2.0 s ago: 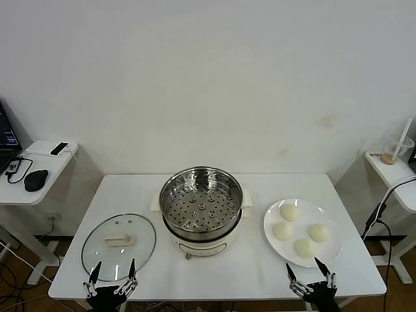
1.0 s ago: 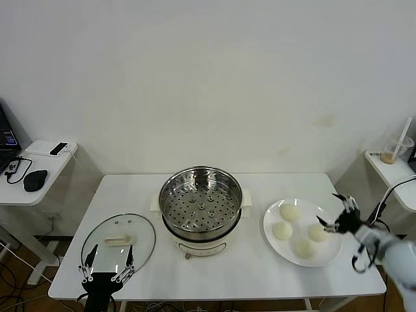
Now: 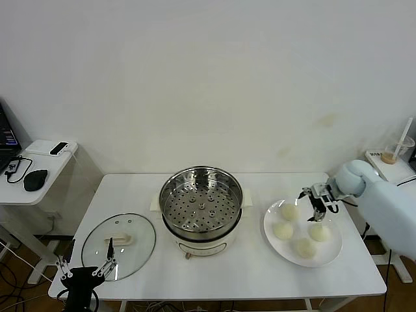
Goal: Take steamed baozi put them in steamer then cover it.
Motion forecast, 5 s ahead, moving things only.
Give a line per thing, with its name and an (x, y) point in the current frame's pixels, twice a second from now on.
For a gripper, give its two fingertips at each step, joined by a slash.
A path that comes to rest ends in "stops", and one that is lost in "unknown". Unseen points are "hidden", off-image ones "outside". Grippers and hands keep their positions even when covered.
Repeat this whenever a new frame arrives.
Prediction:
white baozi: (289, 212) (289, 212) (289, 212) (289, 212) (291, 209) (292, 185) (263, 155) (212, 166) (199, 181) (199, 184) (199, 186)
robot's left gripper: (77, 240)/(113, 239) (69, 241)/(106, 240) (69, 241)/(105, 239) (68, 240)/(104, 239) (68, 239)/(104, 237) (71, 237)/(107, 236) (68, 236)/(104, 235) (61, 236)/(98, 234) (54, 236)/(92, 233) (51, 235)/(89, 232) (49, 232)/(88, 228)
robot's right gripper: (299, 202)/(306, 223) (294, 203)/(301, 223) (288, 203)/(296, 222) (289, 207)/(295, 221) (292, 201)/(297, 215) (287, 173)/(293, 188) (248, 145)/(255, 161) (203, 163)/(216, 176) (193, 176)/(207, 185) (192, 180)/(207, 188) (191, 174)/(211, 186)

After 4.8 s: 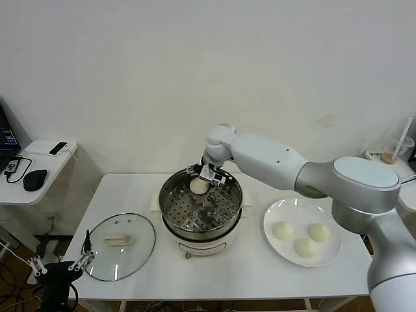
white baozi: (283, 231) (283, 231) (283, 231) (283, 231) (283, 231) (283, 231) (281, 229) (266, 205) (252, 180) (226, 179) (193, 194)
robot's left gripper: (51, 234)/(89, 231) (51, 227)/(89, 225) (62, 222)/(99, 222) (67, 222)/(104, 222) (70, 225)/(105, 225) (68, 225)/(104, 225) (67, 225)/(103, 225) (67, 225)/(102, 225) (68, 223)/(104, 223) (62, 223)/(98, 223) (60, 222)/(97, 220)
robot's right gripper: (190, 178)/(210, 188) (207, 164)/(224, 181) (268, 173)/(279, 196) (289, 205)/(298, 229) (290, 220)/(297, 243) (283, 219)/(288, 241) (281, 223)/(285, 238) (285, 209)/(288, 224) (261, 168)/(265, 185) (207, 172)/(209, 189) (184, 190)/(185, 206)

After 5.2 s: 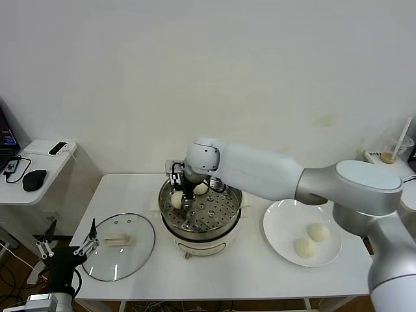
white baozi: (305, 248) (305, 248) (305, 248) (305, 248) (305, 248) (305, 248) (305, 248) (305, 247) (306, 238) (299, 211) (269, 183)
robot's left gripper: (59, 221)/(96, 220) (58, 220)/(95, 219) (60, 221)/(96, 220) (67, 225)/(102, 225) (70, 228)/(104, 228) (69, 229)/(103, 229) (69, 228)/(103, 228) (69, 228)/(103, 228) (68, 227)/(103, 227) (68, 225)/(102, 225) (63, 225)/(98, 224)
robot's right gripper: (181, 193)/(182, 208) (180, 189)/(182, 211) (207, 175)/(214, 197) (269, 185)/(279, 209) (305, 219)/(315, 243) (310, 235)/(319, 259) (306, 237)/(314, 260) (304, 239)/(309, 258) (305, 233)/(310, 250) (302, 203)/(305, 219) (260, 167)/(265, 184)

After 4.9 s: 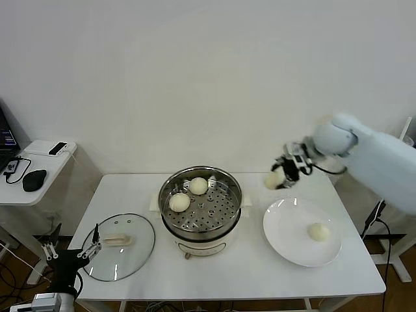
white baozi: (274, 180) (248, 194) (221, 207) (194, 221) stops
robot's left gripper: (64, 224)/(99, 224) (57, 223)/(93, 222) (50, 222)/(87, 221) (49, 223)/(86, 221) (51, 221)/(87, 219) (56, 217)/(92, 217) (66, 216)/(100, 217) (68, 217)/(102, 219) stops
robot's right gripper: (271, 172)/(275, 188) (218, 174)/(226, 190) (191, 204)/(204, 217) (187, 215)/(203, 227) (189, 197)/(209, 214) (228, 176)/(242, 199) (289, 192)/(297, 216) (318, 214)/(323, 238) (320, 220)/(324, 242) (316, 221)/(319, 240) (318, 223)/(320, 237)

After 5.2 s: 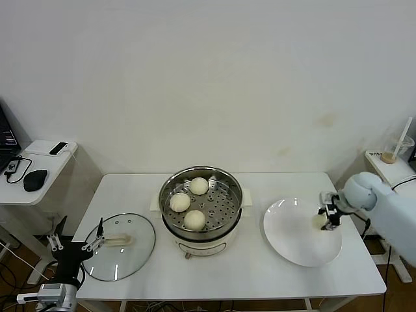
white baozi: (321, 221) (290, 186) (242, 173) (216, 189) (215, 200) stops
robot's left gripper: (69, 218)/(103, 219) (70, 215)/(104, 217) (68, 215)/(102, 216) (67, 214)/(102, 216) (67, 214)/(101, 215) (67, 214)/(101, 215) (66, 213)/(100, 214) (70, 216)/(104, 217) (79, 222)/(111, 227) (94, 229)/(111, 244) (109, 231)/(115, 247)
robot's right gripper: (319, 216)/(321, 230) (293, 178)/(295, 193) (239, 162)/(241, 178) (213, 182)/(214, 198) (215, 194)/(216, 209) (217, 191)/(218, 211) (216, 175)/(216, 199) (222, 149)/(209, 172) (279, 156)/(254, 168) (341, 206)/(311, 209) (368, 228)/(335, 227)

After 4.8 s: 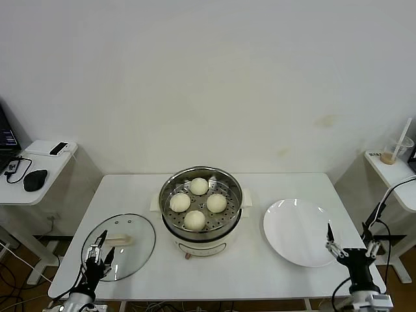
glass lid with cream handle: (119, 247) (119, 247) (118, 247) (116, 247) (114, 244) (95, 233) (88, 213) (127, 194) (160, 189) (183, 191) (197, 194)
robot's left gripper: (105, 231)/(115, 248) (110, 226)/(114, 243) (111, 216)/(115, 232) (113, 219)/(116, 229) (113, 224)/(114, 225) (96, 213)/(97, 214) (83, 193)/(84, 195) (113, 169)/(114, 171) (151, 164)/(152, 166) (175, 165)/(175, 167) (192, 168)/(192, 170)
robot's right gripper: (361, 221)/(329, 221) (374, 235)/(341, 233) (373, 242)/(340, 239) (371, 243)/(338, 241) (367, 243)/(335, 242) (361, 242)/(329, 242) (350, 244)/(319, 246) (341, 245)/(311, 247) (333, 248)/(305, 251) (328, 250)/(300, 253) (326, 252)/(298, 255)

